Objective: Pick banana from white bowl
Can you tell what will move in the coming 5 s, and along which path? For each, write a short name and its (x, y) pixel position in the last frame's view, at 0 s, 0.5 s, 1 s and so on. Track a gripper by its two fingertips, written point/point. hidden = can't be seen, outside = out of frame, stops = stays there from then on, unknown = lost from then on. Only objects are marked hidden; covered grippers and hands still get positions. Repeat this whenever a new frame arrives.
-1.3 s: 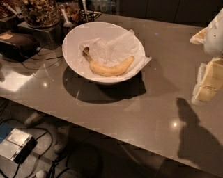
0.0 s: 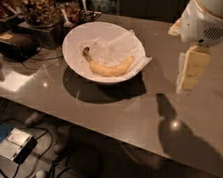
robot gripper: (182, 93)/(169, 33) (173, 90)/(163, 31) (155, 84)/(145, 30) (139, 79)/(130, 29) (131, 76)/(125, 29) (118, 71)/(115, 29) (109, 67)/(109, 31) (106, 69)/(108, 35) (106, 70)/(108, 39) (107, 72)/(110, 44) (110, 76)/(113, 50)

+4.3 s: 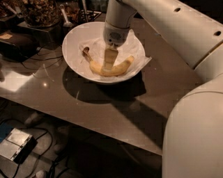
yellow banana: (109, 68) (109, 68) (110, 68) (110, 68) (110, 69) (111, 68) (110, 67) (108, 66) (106, 66) (106, 65) (106, 60)
white paper liner: (114, 56) (114, 56) (114, 56) (114, 57) (114, 58) (114, 58) (113, 58) (111, 58) (110, 58) stops
robot gripper: (106, 71)/(109, 42) (109, 75)/(112, 48) (111, 77)/(113, 53) (113, 79)/(115, 57) (114, 79)/(115, 62) (113, 78)/(115, 66) (112, 76)/(114, 66) (111, 76)/(112, 66) (110, 75)/(111, 65) (109, 74)/(111, 64) (109, 71)/(111, 60)

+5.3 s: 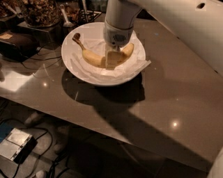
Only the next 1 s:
yellow banana: (105, 58) (112, 58) (119, 58)
robot gripper: (110, 69)/(111, 58) (116, 69)/(118, 58) (123, 71)/(124, 59)

